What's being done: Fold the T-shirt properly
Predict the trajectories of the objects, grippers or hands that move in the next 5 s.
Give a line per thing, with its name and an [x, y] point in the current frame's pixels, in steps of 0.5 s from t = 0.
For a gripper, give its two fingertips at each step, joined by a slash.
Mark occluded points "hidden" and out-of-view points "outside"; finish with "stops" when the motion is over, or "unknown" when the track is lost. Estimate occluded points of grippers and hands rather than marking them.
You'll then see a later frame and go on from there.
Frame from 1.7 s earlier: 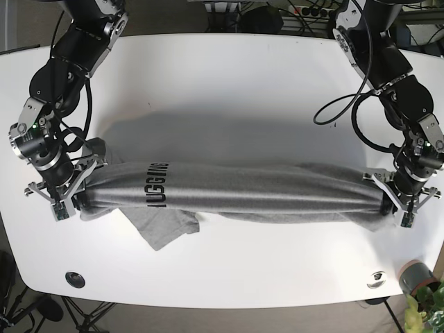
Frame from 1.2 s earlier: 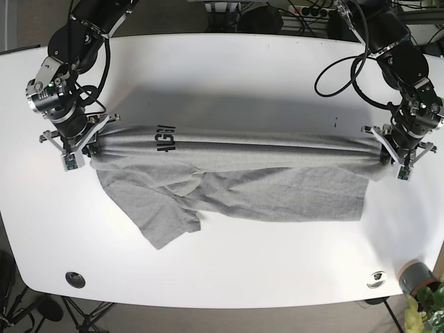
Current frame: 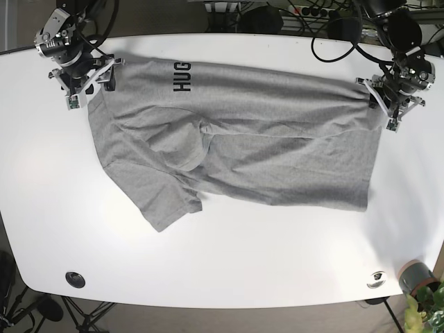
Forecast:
grey T-shirt with black lettering: [225, 136] [225, 136] [225, 135] [225, 135] [214, 129] [210, 127] [210, 126] [210, 126] [223, 121] [228, 112] [227, 111]
robot's left gripper: [381, 110]/[372, 107] [396, 122]/[376, 115] [404, 112]/[385, 106] [394, 109]/[389, 108] [402, 99]/[398, 98] [397, 98]/[384, 93] [394, 100]/[375, 94] [376, 99]/[370, 97] [393, 84]/[390, 83] [394, 64]/[390, 63] [402, 78]/[383, 71]
robot's right gripper: [111, 87]/[92, 89] [117, 81]/[90, 83] [119, 74]/[93, 76] [110, 76]/[105, 77] [95, 73]/[90, 73] [95, 66]/[90, 67] [104, 68]/[99, 69] [103, 68]/[99, 69] [104, 68]/[100, 69] [103, 65]/[99, 66] [107, 67]/[87, 71]

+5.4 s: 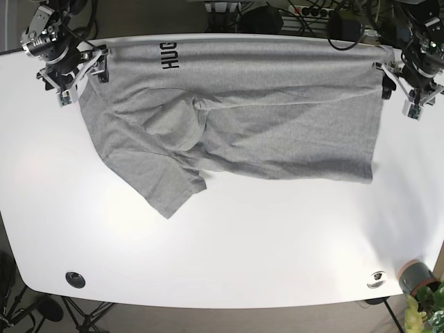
robot's left gripper: [406, 111]/[386, 104] [398, 163]/[379, 157] [395, 187]/[377, 185] [391, 185]/[373, 184] [393, 184]/[376, 183] [392, 185]/[375, 184] [395, 187]/[371, 186] [375, 182]/[352, 181] [357, 180]/[356, 180] [363, 184]/[362, 184] [379, 171]/[378, 171]
robot's right gripper: [103, 88]/[75, 94] [109, 142]/[80, 149] [119, 183]/[92, 188] [140, 199]/[116, 203] [155, 188]/[132, 192] [169, 181]/[147, 188] [157, 182]/[156, 182] [158, 182]/[156, 182] [157, 182]/[155, 183] [148, 195]/[147, 195] [134, 193]/[133, 193]

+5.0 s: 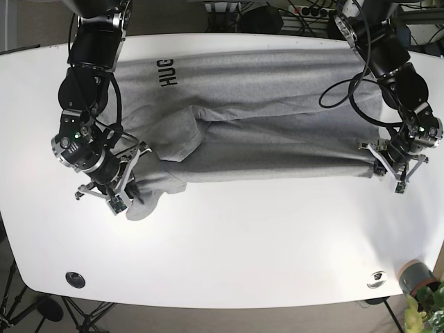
grey T-shirt with black lettering: [229, 119] [232, 105] [232, 92] [231, 89] [231, 89] [231, 89] [232, 94] [234, 122] [233, 131] stops
robot's left gripper: [379, 171]/[378, 171] [376, 142]/[375, 142] [374, 103]/[373, 103] [373, 98]/[372, 98] [386, 108]/[368, 102] [375, 109]/[357, 103] [372, 103]/[355, 98] [370, 136]/[354, 133] [366, 150]/[350, 148] [372, 153]/[355, 150] [371, 152]/[354, 149]
robot's right gripper: [134, 193]/[133, 193] [120, 163]/[119, 163] [121, 118]/[120, 118] [124, 104]/[115, 105] [112, 114]/[88, 116] [120, 126]/[98, 126] [120, 125]/[106, 124] [114, 151]/[101, 149] [102, 162]/[88, 161] [114, 151]/[87, 151] [132, 134]/[107, 133]

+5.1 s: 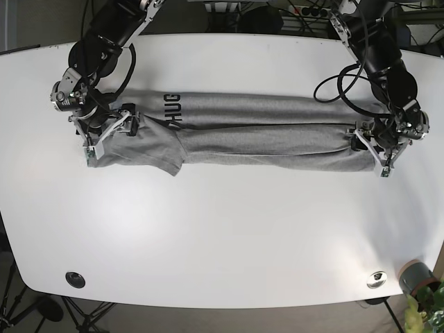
grey T-shirt with black lettering: [233, 131] [233, 130] [232, 130] [232, 130] [232, 130] [232, 130] [232, 130] [232, 130] [231, 130] [224, 131] [203, 130]
robot's left gripper: [371, 151]/[354, 148] [370, 148]/[354, 145] [371, 148]/[354, 145] [371, 148]/[354, 145] [371, 149]/[354, 146] [395, 169]/[370, 166] [397, 136]/[376, 140] [380, 136]/[361, 139] [366, 134]/[361, 135] [335, 147]/[329, 144] [271, 139]/[264, 136]
robot's right gripper: [133, 132]/[109, 132] [123, 127]/[123, 127] [114, 110]/[113, 110] [123, 111]/[100, 113] [163, 119]/[139, 123] stops

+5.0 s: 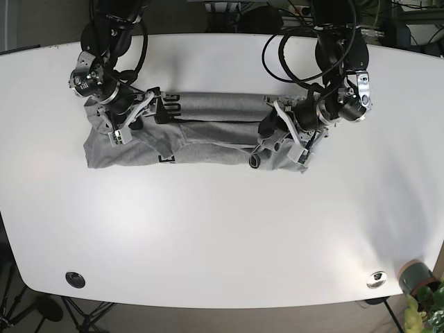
grey T-shirt with black lettering: [203, 130] [202, 130] [199, 129] [199, 128] [199, 128] [199, 128] [199, 128] [198, 127] [195, 128] [186, 133] [196, 139]
robot's left gripper: [271, 139]/[264, 136] [269, 141]/[262, 138] [249, 142]/[228, 133] [255, 170]/[231, 158] [310, 149]/[295, 143] [291, 134]/[288, 132] [307, 140]/[304, 138] [306, 127]/[304, 126] [296, 131]/[294, 130] [270, 137]/[267, 136] [249, 139]/[247, 138]
robot's right gripper: [162, 122]/[140, 125] [162, 122]/[139, 125] [162, 122]/[140, 125] [160, 123]/[136, 127] [125, 151]/[100, 152] [88, 142]/[71, 135] [105, 142]/[90, 135] [122, 141]/[111, 137] [109, 132]/[108, 131] [118, 145]/[117, 145] [178, 145]/[176, 146]

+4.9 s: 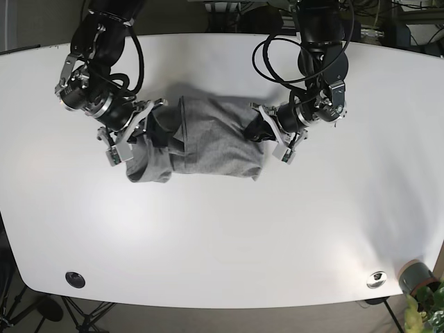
grey T-shirt with black lettering: [194, 138] [203, 140] [205, 140] [206, 139] [208, 138] [210, 138] [210, 138] [208, 138] [205, 140] [205, 142] [210, 144]
robot's left gripper: [252, 139]/[250, 138] [247, 138]/[245, 137] [247, 138]/[245, 137] [247, 138]/[245, 137] [265, 149]/[263, 148] [338, 154]/[335, 153] [288, 156]/[285, 154] [234, 153]/[231, 151] [241, 144]/[239, 142] [242, 148]/[240, 146] [256, 162]/[254, 160]
robot's right gripper: [166, 145]/[165, 146] [208, 153]/[206, 154] [216, 149]/[214, 150] [235, 143]/[216, 151] [238, 144]/[218, 154] [252, 142]/[239, 148] [215, 171]/[206, 175] [175, 173]/[168, 174] [170, 172]/[165, 173] [171, 172]/[165, 174] [158, 191]/[152, 193]

